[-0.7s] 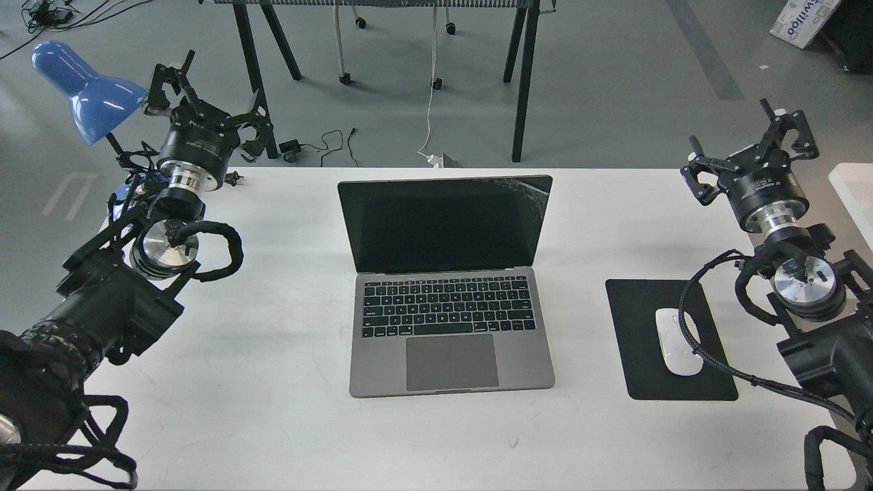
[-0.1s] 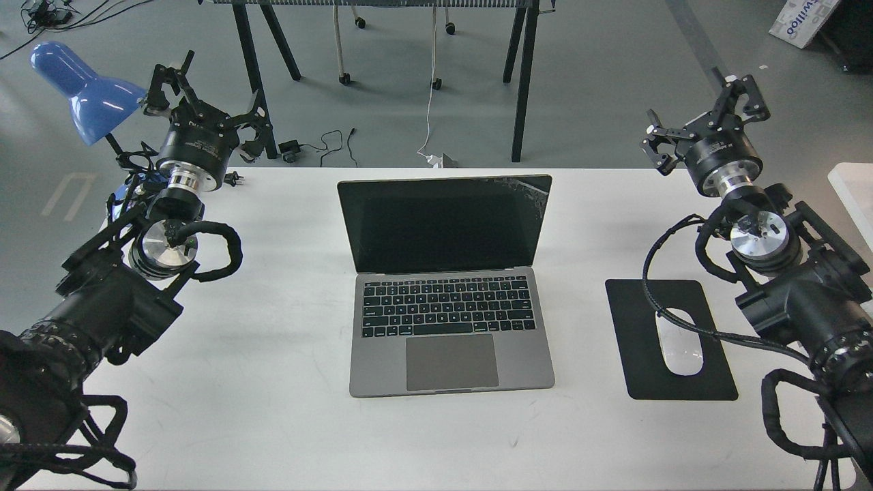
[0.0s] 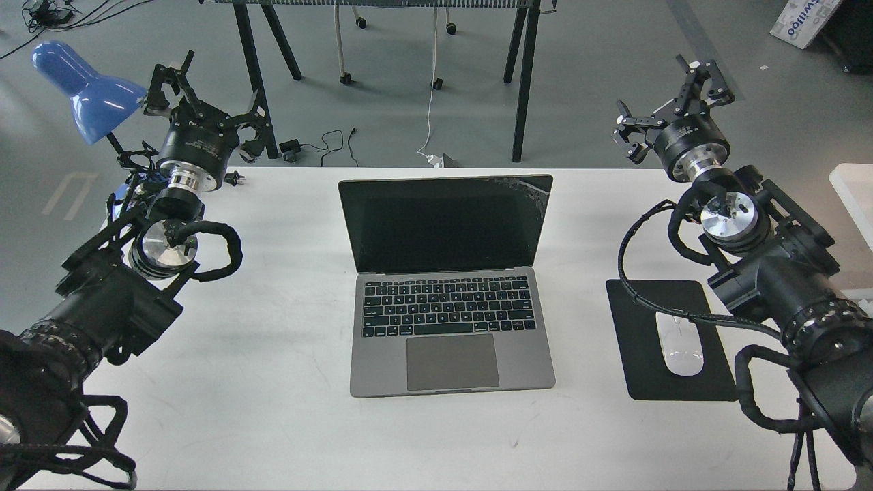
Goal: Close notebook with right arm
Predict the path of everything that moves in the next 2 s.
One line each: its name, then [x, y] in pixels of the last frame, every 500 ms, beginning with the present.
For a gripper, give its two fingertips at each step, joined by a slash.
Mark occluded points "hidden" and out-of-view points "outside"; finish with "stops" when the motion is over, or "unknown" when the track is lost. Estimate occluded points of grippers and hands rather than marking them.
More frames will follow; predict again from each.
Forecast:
grey laptop: [447, 286] [449, 307] [450, 327] stops
robot's right gripper: [678, 58]/[623, 100] [553, 77]/[511, 127] [551, 149]/[515, 202] [521, 249]/[498, 303] [515, 297]/[501, 350]

